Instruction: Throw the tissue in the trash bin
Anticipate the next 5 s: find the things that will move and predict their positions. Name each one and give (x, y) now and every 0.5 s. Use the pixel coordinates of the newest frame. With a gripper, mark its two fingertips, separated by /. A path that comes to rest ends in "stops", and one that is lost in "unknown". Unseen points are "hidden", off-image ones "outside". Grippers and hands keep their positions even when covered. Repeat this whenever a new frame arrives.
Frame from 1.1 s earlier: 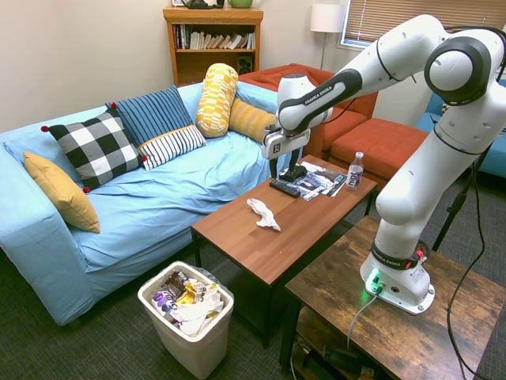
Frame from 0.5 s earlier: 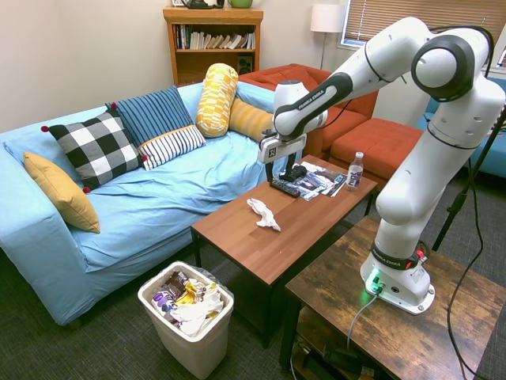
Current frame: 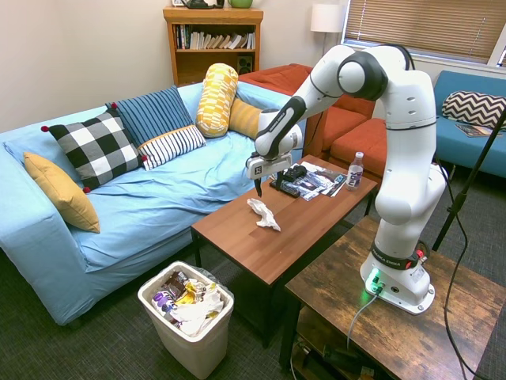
crumpled white tissue: (264, 215) (264, 215) (264, 215) (265, 215) (265, 214) (265, 214) (245, 231) (224, 249) (205, 266) (194, 276) (187, 283)
robot gripper: (260, 197)/(277, 189) (254, 208)/(271, 201) (253, 214)/(270, 207) (256, 216)/(270, 210) (258, 214)/(268, 210) (260, 212)/(264, 210) (238, 230)/(242, 227) (214, 249)/(218, 246) (193, 266)/(197, 264) (184, 271)/(188, 269) (177, 275)/(182, 273)

